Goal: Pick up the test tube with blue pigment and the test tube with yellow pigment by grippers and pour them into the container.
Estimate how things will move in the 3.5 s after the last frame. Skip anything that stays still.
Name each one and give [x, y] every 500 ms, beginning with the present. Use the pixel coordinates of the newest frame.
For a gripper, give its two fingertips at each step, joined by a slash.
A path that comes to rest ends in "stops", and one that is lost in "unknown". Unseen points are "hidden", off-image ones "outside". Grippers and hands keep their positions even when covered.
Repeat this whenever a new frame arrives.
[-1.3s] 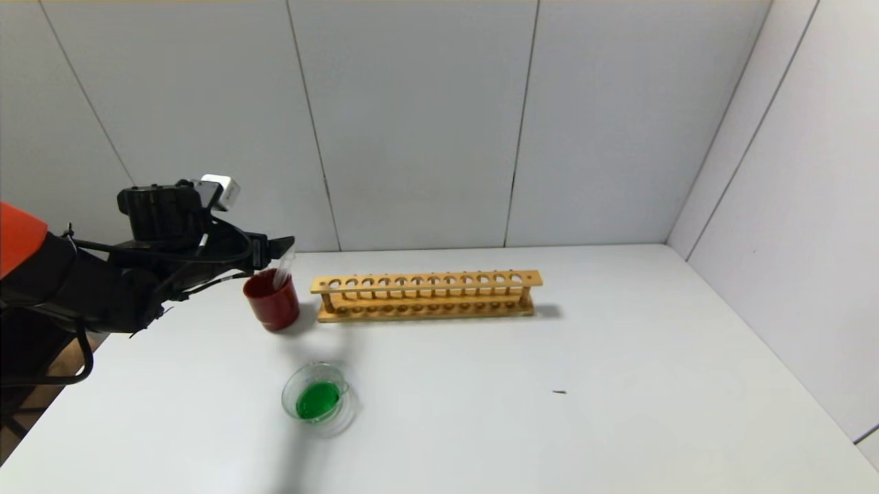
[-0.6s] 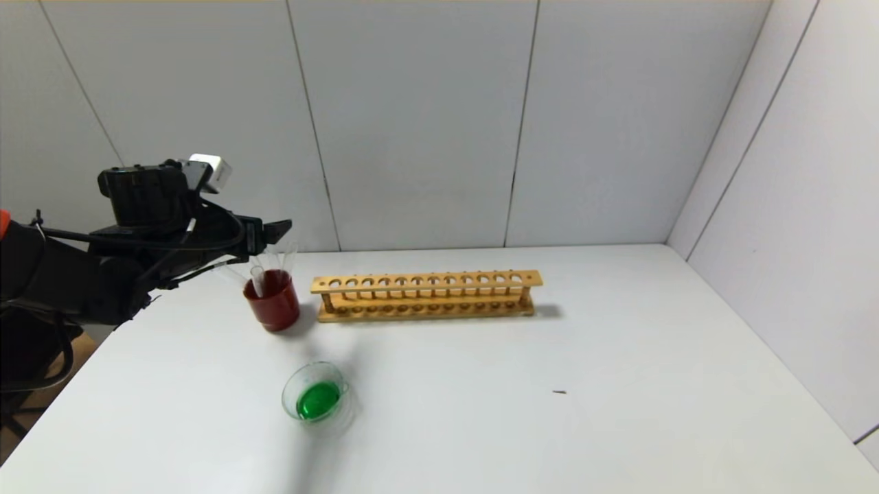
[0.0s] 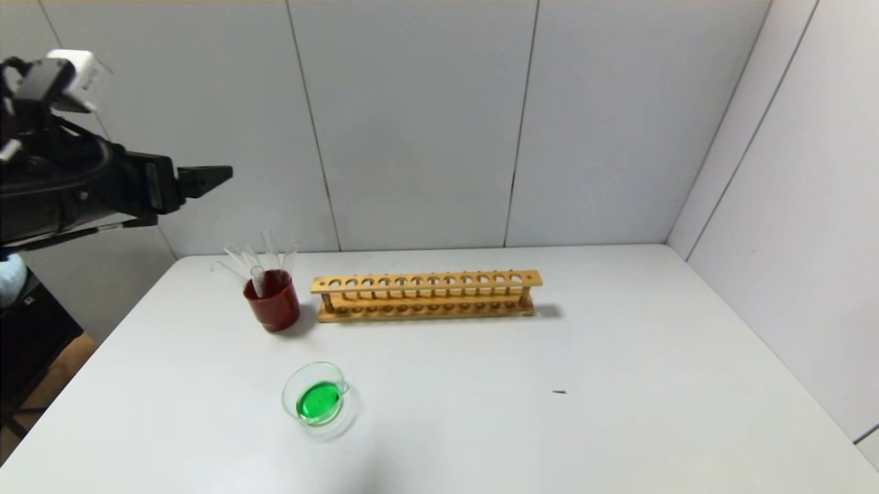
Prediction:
robot's left gripper: [149, 155]/[224, 163] outside/[56, 234] outside outside outside outside outside outside

